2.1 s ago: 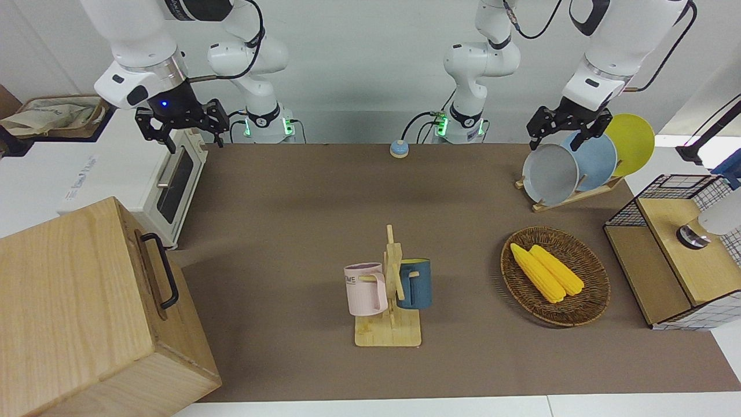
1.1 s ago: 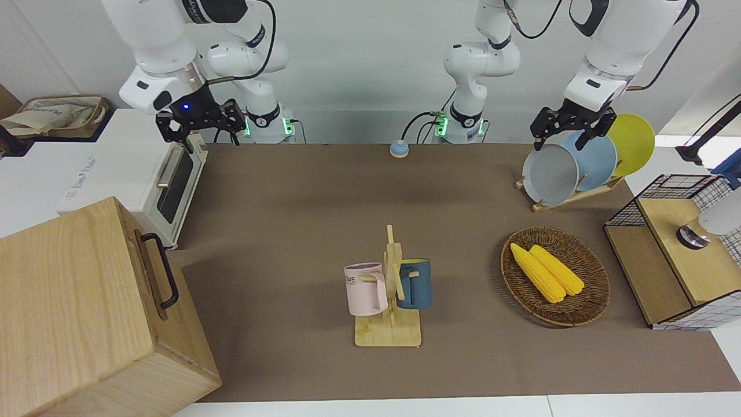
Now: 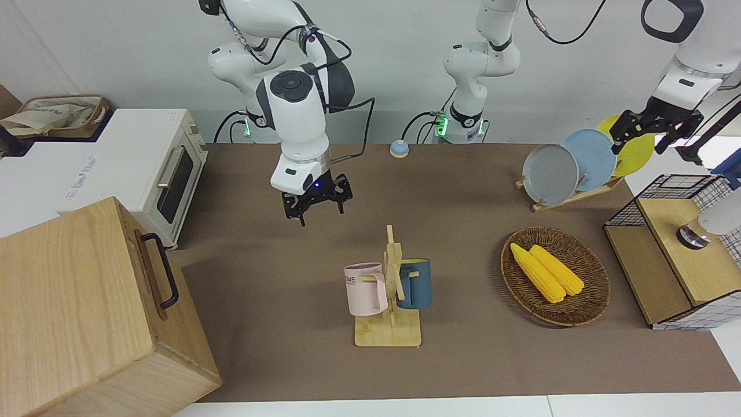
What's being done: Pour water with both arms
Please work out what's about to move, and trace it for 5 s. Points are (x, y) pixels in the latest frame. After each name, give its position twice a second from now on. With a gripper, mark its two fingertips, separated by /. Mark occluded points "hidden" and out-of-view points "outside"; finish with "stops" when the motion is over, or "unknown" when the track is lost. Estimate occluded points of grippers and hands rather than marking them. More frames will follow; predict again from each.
pink mug: (366, 290) (366, 290) (366, 290) (366, 290) (366, 290) (366, 290) (366, 289) (366, 288) (364, 288) (359, 283) (349, 277)
white bottle with silver cap: (718, 218) (718, 218) (718, 218) (718, 218) (718, 218) (718, 218) (718, 218) (722, 218) (732, 216) (739, 207) (740, 199)
left gripper: (303, 225)/(343, 213) (319, 251)/(358, 239) (323, 271)/(359, 258) (322, 277)/(356, 264) (330, 281)/(351, 270) (338, 281)/(348, 272) (341, 281)/(347, 273) (340, 281)/(346, 273) (339, 281)/(345, 273) (334, 276)/(340, 268) (324, 271)/(330, 262)
right gripper: (615, 153)/(659, 153) (661, 152)/(704, 160) (690, 159)/(735, 162) (704, 174)/(740, 175) (703, 199)/(738, 194) (702, 216)/(729, 205) (703, 221)/(727, 209) (708, 225)/(728, 211) (722, 222)/(735, 210) outside outside

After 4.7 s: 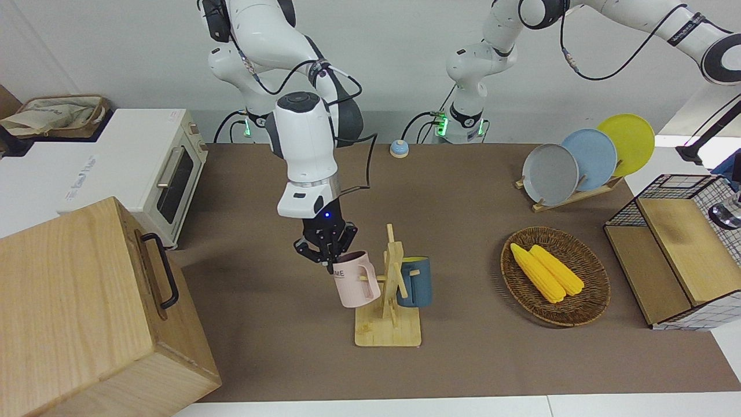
pink mug: (355, 279) (344, 275) (325, 275) (310, 272) (298, 262) (301, 247) (336, 227) (371, 206) (403, 198) (427, 201) (436, 206)
white bottle with silver cap: (740, 203) (740, 196) (740, 189) (737, 180) (714, 172) (674, 166) (623, 160) (572, 153) (533, 150) (511, 148) (505, 148)
left gripper: (330, 273)/(337, 264) (318, 269)/(324, 260) (300, 269)/(306, 259) (285, 266)/(291, 257) (273, 257)/(281, 248) (280, 242)/(288, 233) (321, 220)/(328, 213) (362, 199)/(368, 192) (396, 190)/(402, 184) (420, 193)/(427, 187) (428, 196)/(435, 191)
right gripper: outside outside outside (731, 184)/(740, 174) (698, 182)/(716, 171) (648, 178)/(676, 167) (600, 171)/(628, 161) (551, 163)/(579, 156) (514, 158)/(542, 152) (492, 154)/(519, 151) (488, 154)/(515, 151)

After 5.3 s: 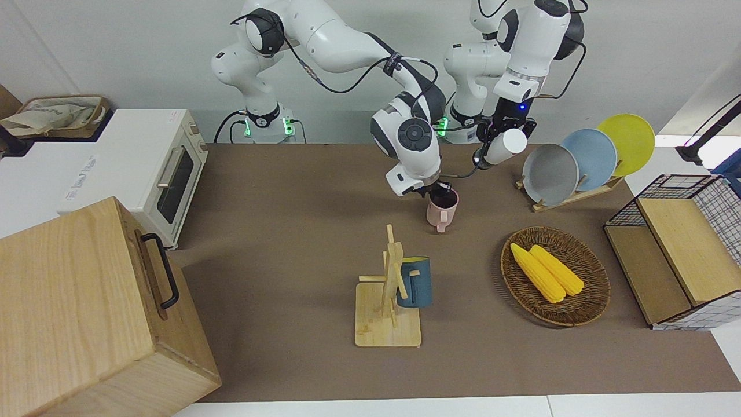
white bottle with silver cap: (501, 148) (501, 148) (501, 148) (489, 148) (476, 148) (463, 149) (456, 151) (453, 156) (451, 158) (448, 162) (448, 166)
left gripper: (434, 198)/(441, 193) (431, 191)/(446, 195) (419, 171)/(437, 177) (344, 165)/(371, 168) (269, 159)/(306, 158) (202, 154)/(248, 150) (178, 152)/(224, 148) (171, 150)/(217, 147) (168, 148)/(215, 145) (174, 148)/(220, 145) (174, 148)/(221, 145)
right gripper: (485, 154)/(512, 151) (485, 154)/(512, 151) (485, 154)/(512, 151) (472, 153)/(500, 151) (459, 152)/(488, 151) (447, 150)/(476, 151) (441, 151)/(469, 152) (438, 154)/(467, 156) (435, 156)/(464, 159) (434, 159)/(461, 163) (434, 161)/(461, 166)

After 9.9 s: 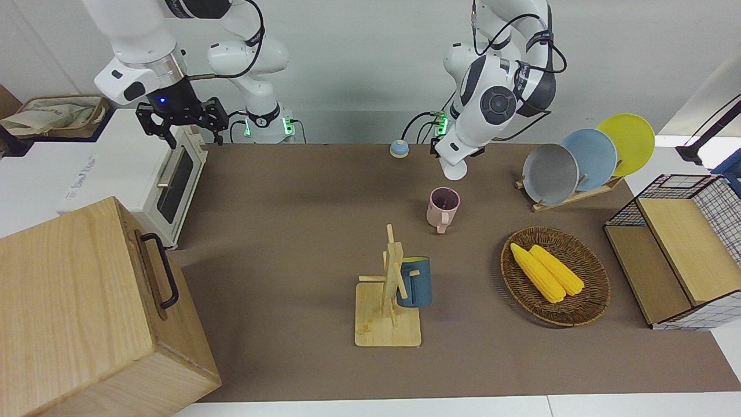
white bottle with silver cap: (452, 162) (453, 164) (452, 165) (469, 166) (519, 177) (599, 167) (673, 162) (709, 164) (719, 176) (722, 196) (723, 209)
right gripper: (438, 156)/(463, 161) (438, 161)/(465, 164) (436, 163)/(465, 165) (452, 167)/(481, 167) (500, 185)/(528, 178) (578, 179)/(604, 168) (650, 177)/(676, 163) (688, 178)/(712, 164) (704, 186)/(726, 173) (709, 204)/(730, 191) (710, 215)/(730, 202)

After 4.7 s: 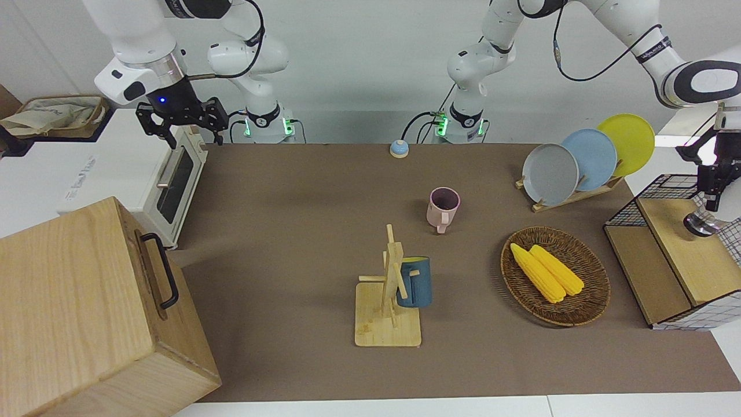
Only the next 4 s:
right gripper: (712, 212)/(732, 199) (708, 218)/(729, 205) (707, 220)/(730, 208) (713, 213)/(738, 200) (707, 193)/(740, 185) (671, 165)/(712, 168) (628, 151)/(672, 155) (588, 142)/(631, 144) (558, 136)/(601, 137)

